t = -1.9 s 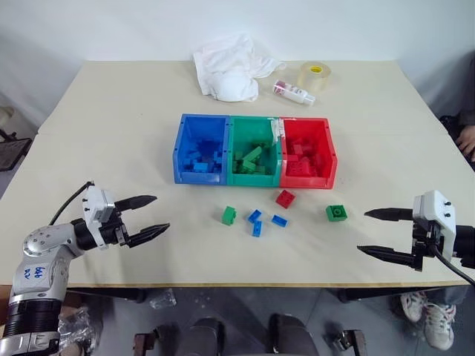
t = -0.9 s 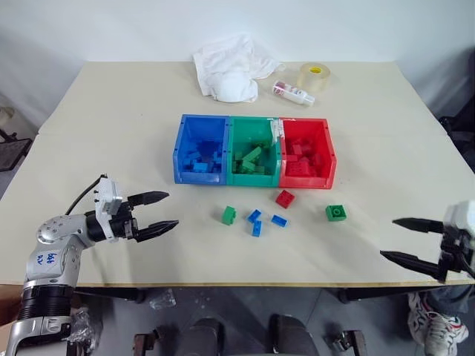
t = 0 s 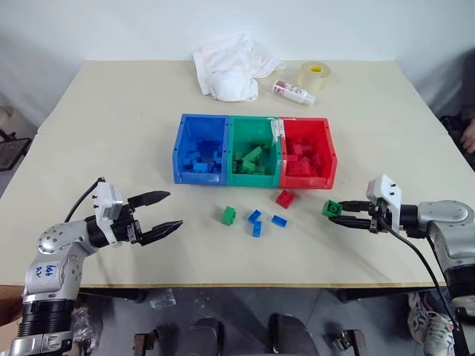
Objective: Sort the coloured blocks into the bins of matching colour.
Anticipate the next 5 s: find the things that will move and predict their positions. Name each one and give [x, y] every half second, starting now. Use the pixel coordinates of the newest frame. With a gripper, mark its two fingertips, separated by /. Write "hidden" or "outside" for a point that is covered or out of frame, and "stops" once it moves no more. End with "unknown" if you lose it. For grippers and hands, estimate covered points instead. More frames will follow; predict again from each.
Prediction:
green square block: [332, 209] [263, 148] [234, 142] stops
red square block: [285, 199] [283, 198] [280, 198] [282, 198] [284, 198] [284, 198] [288, 185] [298, 151] [292, 145] stops
left gripper: [171, 193]/[183, 221] [178, 185]/[190, 214] [179, 184]/[192, 212] [183, 185]/[194, 213] [185, 186]/[196, 215] [184, 189]/[196, 217] [184, 188]/[197, 217] [187, 185]/[200, 213] [189, 183]/[202, 212] [187, 191]/[197, 219] [184, 193]/[194, 221]
right gripper: [336, 204]/[328, 218] [269, 145]/[258, 160] [270, 136]/[258, 166] [333, 187]/[322, 219] [330, 204]/[318, 232] [295, 197]/[281, 219] [295, 180]/[281, 198] [302, 144]/[288, 158] [308, 125]/[289, 153] [353, 210]/[344, 240] [314, 206]/[308, 238]

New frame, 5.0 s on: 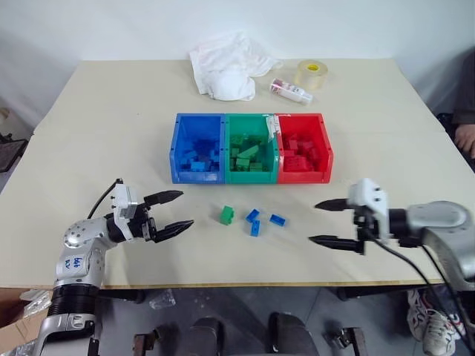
small blue block: [278, 220] [278, 220] [278, 220] [278, 220] [277, 218] [258, 199] [226, 179] [194, 159] [190, 154] stops
small blue block: [255, 228] [255, 228] [255, 228] [255, 228] [255, 228] [254, 228] [254, 228] [254, 228] [255, 228] [255, 228] [245, 192]
left gripper: [184, 193]/[194, 221] [179, 198]/[192, 226] [176, 200]/[191, 228] [176, 198]/[191, 227] [177, 197]/[191, 225] [177, 196]/[192, 224] [178, 195]/[192, 222] [179, 193]/[193, 221] [178, 192]/[191, 221] [178, 197]/[191, 227] [178, 197]/[192, 227]
right gripper: [314, 206]/[308, 238] [286, 212]/[286, 224] [275, 211]/[274, 222] [275, 208]/[271, 230] [274, 210]/[271, 225] [271, 201]/[269, 214] [280, 197]/[277, 220] [288, 194]/[285, 225] [288, 209]/[286, 244] [258, 216]/[256, 244] [243, 183]/[237, 202]

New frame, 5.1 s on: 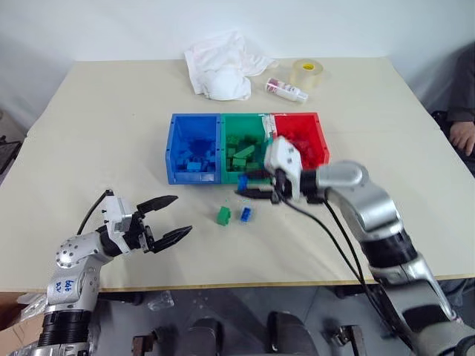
small blue block: [243, 183] [202, 151] [194, 146] [200, 145] [203, 145] [200, 146] [193, 147] [191, 148] [200, 146] [206, 145] [207, 145]
small blue block: [246, 214] [241, 216] [243, 215] [247, 214] [250, 214] [239, 198] [199, 141] [192, 153] [194, 148] [201, 147] [201, 147]
green studded block: [223, 216] [219, 217] [221, 217] [226, 216] [228, 216] [226, 216] [220, 217] [218, 217] [225, 216] [234, 206] [245, 185]
left gripper: [178, 197]/[192, 226] [180, 192]/[194, 221] [183, 191]/[197, 220] [184, 194]/[196, 223] [185, 193]/[199, 222] [180, 197]/[195, 226] [182, 198]/[196, 228] [180, 204]/[196, 233] [178, 211]/[194, 240] [196, 199]/[213, 229] [223, 169]/[240, 197]
right gripper: [241, 174]/[235, 192] [203, 113]/[190, 136] [252, 156]/[243, 188] [315, 209]/[310, 242] [250, 202]/[244, 228] [236, 190]/[232, 205] [202, 123]/[191, 143] [223, 142]/[214, 174] [273, 190]/[272, 225] [298, 197]/[294, 230] [303, 194]/[296, 226]

